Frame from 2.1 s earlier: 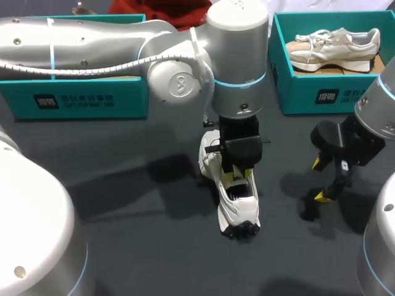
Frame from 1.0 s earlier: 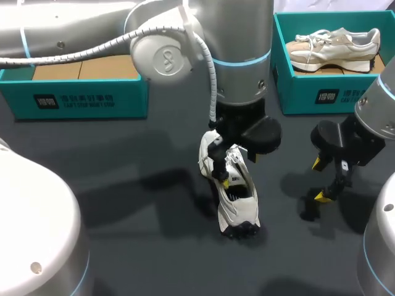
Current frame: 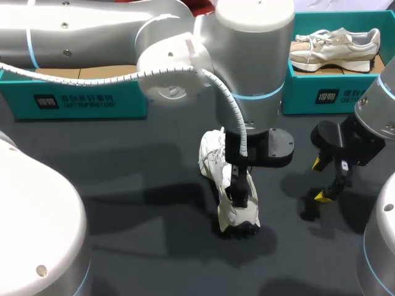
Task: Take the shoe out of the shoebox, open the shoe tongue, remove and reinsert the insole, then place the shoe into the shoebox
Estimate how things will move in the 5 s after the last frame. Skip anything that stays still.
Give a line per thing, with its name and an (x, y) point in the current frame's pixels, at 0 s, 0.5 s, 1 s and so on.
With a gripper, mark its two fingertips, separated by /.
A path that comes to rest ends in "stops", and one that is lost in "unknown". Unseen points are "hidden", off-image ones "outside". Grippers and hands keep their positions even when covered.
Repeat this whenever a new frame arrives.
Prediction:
white and black sneaker: (229, 184) (229, 184) (229, 184) (229, 184) (229, 184) (225, 184) (225, 181) (217, 147) (191, 104) (157, 62) (138, 49)
robot's left gripper: (242, 176)/(240, 208) (246, 190)/(249, 223) (244, 203)/(251, 236) (239, 210)/(247, 239) (240, 214)/(247, 239) (244, 225)/(245, 231) (243, 224)/(245, 229) (226, 191)/(227, 196) (200, 143)/(200, 147) (156, 91)/(156, 94) (141, 90)/(141, 94)

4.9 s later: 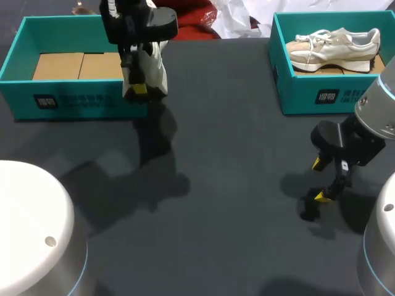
white and black sneaker: (144, 52) (110, 35) (54, 18) (30, 14) (19, 11) (14, 8) (27, 10) (38, 11) (49, 13) (49, 15) (64, 35)
robot's left gripper: (142, 89)/(142, 93) (104, 63)/(103, 66) (45, 40)/(44, 43) (15, 32)/(14, 35) (6, 28)/(4, 31) outside outside outside outside outside (11, 36)/(5, 36)

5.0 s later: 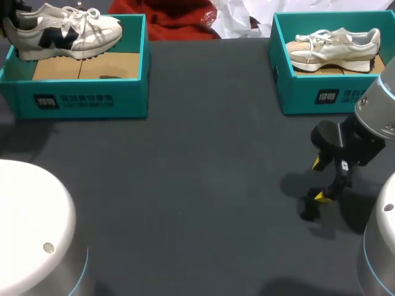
white and black sneaker: (64, 35) (65, 44) (68, 53) (72, 62) (76, 70) (81, 75) (84, 77) stops
robot's left gripper: (11, 36)/(5, 36) (18, 53)/(13, 52) (15, 54)/(10, 53) (20, 68)/(15, 68) (25, 79)/(20, 77) (31, 83)/(27, 82) (36, 88)/(31, 87) (38, 89)/(28, 87) (41, 84)/(23, 80) (46, 69)/(18, 66) (35, 48)/(2, 43)

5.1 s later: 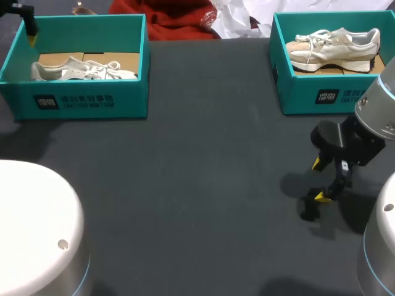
robot's left gripper: (30, 44)/outside (10, 27)/outside stops
robot's right gripper: (318, 201)/(316, 174) (318, 201)/(316, 174) (318, 198)/(316, 170) (323, 142)/(334, 119) (332, 117)/(346, 95) (342, 89)/(364, 72) (360, 50)/(389, 39) (369, 41)/outside (364, 38)/(394, 33) (364, 30)/(394, 28) (361, 30)/(390, 29)

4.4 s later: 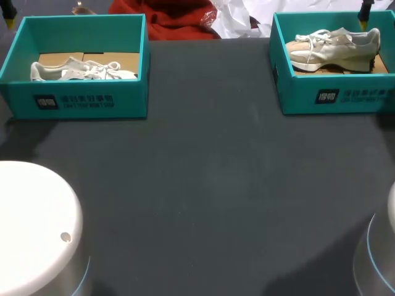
white and beige sneaker: (333, 51) (333, 51) (333, 51) (333, 51) (333, 51) (333, 51) (333, 51) (333, 51) (333, 48) (333, 42) (338, 31)
robot's right gripper: (363, 31)/(393, 28) (361, 29)/(391, 28) (358, 34)/(387, 32) (359, 36)/(388, 33) (363, 38)/(390, 36) (369, 42)/(385, 41) (367, 47)/(383, 47) (364, 52)/(383, 52) (366, 55)/(376, 55) (370, 51)/(375, 51) (380, 35)/(385, 35)

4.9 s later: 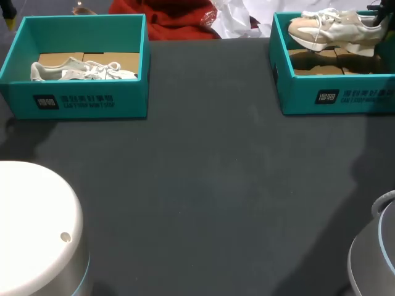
white and beige sneaker: (338, 31) hidden hidden hidden (337, 9) (313, 33) (296, 64) (284, 83) (276, 101) (249, 135) (231, 159)
robot's right gripper: (378, 39)/(383, 39) (393, 17)/outside outside outside (384, 10)/(391, 10) (364, 49)/(371, 50) (355, 82)/(363, 83) (339, 102)/(347, 103) (341, 103)/(349, 105) (311, 143)/(318, 143) (295, 154)/(302, 155)

